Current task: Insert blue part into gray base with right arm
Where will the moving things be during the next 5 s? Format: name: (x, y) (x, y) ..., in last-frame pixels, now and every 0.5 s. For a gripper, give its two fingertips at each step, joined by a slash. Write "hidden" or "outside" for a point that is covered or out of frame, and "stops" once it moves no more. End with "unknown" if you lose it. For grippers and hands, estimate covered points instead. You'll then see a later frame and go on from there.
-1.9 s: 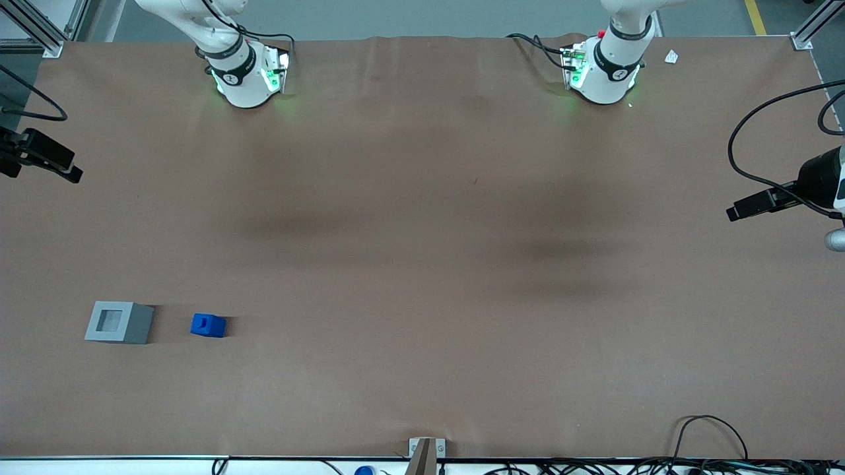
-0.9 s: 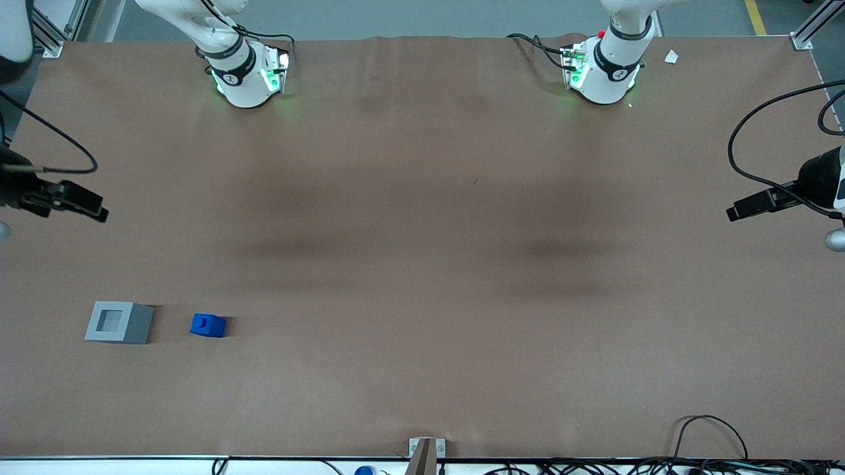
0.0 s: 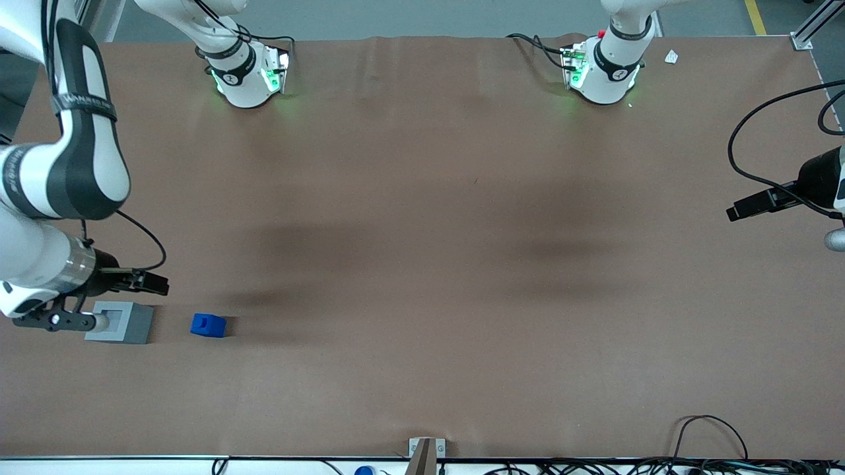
blue part: (207, 325) (207, 325) (207, 325) (207, 325) (207, 325) (205, 325) (197, 325) (189, 326) (159, 315) (134, 307) (104, 303)
gripper: (121, 286)/(164, 289) (151, 306)/(191, 309) (179, 319)/(217, 322) (191, 321)/(226, 324) (184, 321)/(219, 325) (188, 322)/(217, 325) (194, 323)/(213, 325) (187, 325)/(207, 327) (130, 313)/(151, 315) (122, 304)/(144, 306) (85, 301)/(107, 304)

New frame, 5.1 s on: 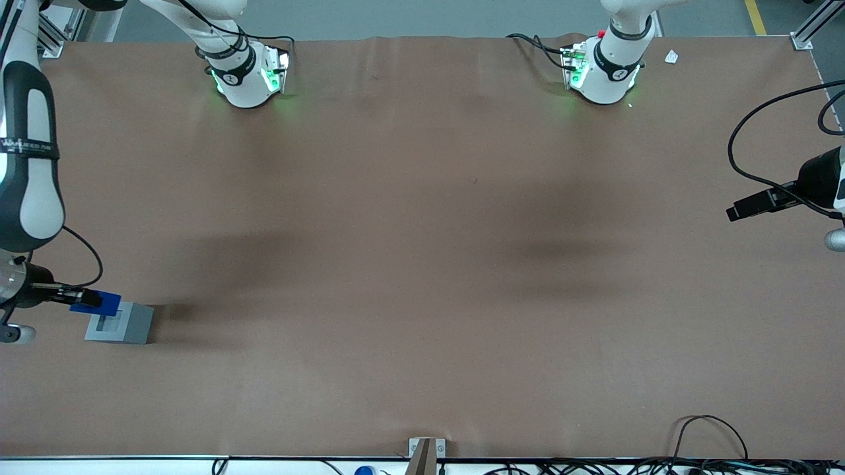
blue part: (96, 302) (99, 308) (107, 315) (101, 317) stops
gripper: (78, 299)/(100, 302) (81, 305)/(102, 307) (89, 313)/(111, 314) (84, 316)/(106, 317) (82, 316)/(103, 317) (83, 315)/(103, 316) (83, 317)/(103, 318) (86, 320)/(106, 321) (86, 320)/(106, 321) (84, 319)/(111, 321) (77, 321)/(114, 323)

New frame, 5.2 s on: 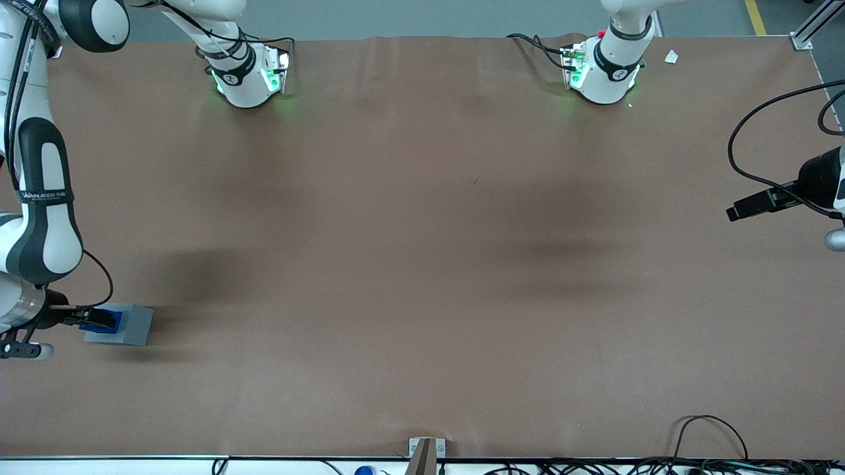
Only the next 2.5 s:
gripper: (76, 321)/(113, 324) (58, 293)/(98, 294) (27, 239)/(75, 239) (30, 190)/(83, 188) (43, 188)/(95, 189) (40, 182)/(95, 183)

